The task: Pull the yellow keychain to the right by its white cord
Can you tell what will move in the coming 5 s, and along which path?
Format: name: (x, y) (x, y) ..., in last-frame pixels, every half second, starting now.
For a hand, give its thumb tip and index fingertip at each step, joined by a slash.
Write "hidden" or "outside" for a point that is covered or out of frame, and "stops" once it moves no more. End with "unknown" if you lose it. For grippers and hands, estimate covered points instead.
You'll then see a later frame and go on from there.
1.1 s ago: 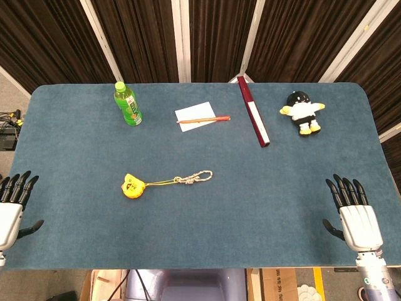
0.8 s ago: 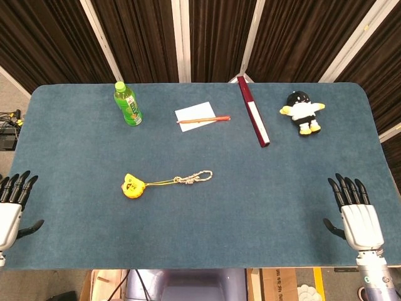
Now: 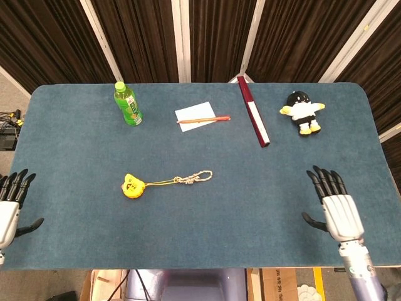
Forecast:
yellow keychain with white cord: (154, 184) (154, 184) (154, 184) (154, 184) (154, 184) (154, 184) (154, 184) (154, 184) (154, 184) (156, 184) (164, 183)
right robot hand: (302, 213)/(307, 171) (247, 189)/(245, 166) (222, 179)/(221, 161) (210, 177)/(210, 162) (209, 175)/(209, 166) (207, 174)/(208, 169) (205, 174)/(206, 169) (205, 173)/(206, 169) (204, 174)/(205, 170) (207, 174)/(208, 170) (220, 170)/(221, 165)

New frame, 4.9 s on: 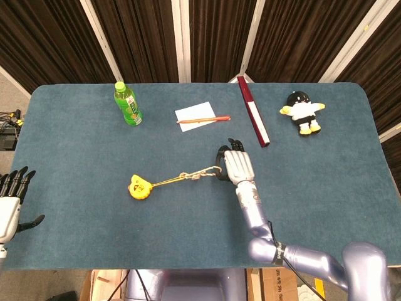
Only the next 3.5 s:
yellow keychain with white cord: (160, 183) (179, 182) (199, 183) (223, 179) (247, 175) (273, 164) (286, 160) (286, 162)
left robot hand: (44, 215)/(35, 171) (46, 215)/(38, 171) (47, 216)/(39, 171) (47, 216)/(39, 171) (48, 216)/(39, 171) (47, 216)/(39, 171) (48, 216)/(41, 172) (49, 217)/(43, 173)
right robot hand: (217, 171)/(217, 166) (234, 166)/(236, 162) (252, 161)/(253, 156) (274, 152)/(276, 147) (298, 142)/(300, 136) (322, 130)/(325, 126) (335, 130)/(336, 122) (321, 153)/(338, 118)

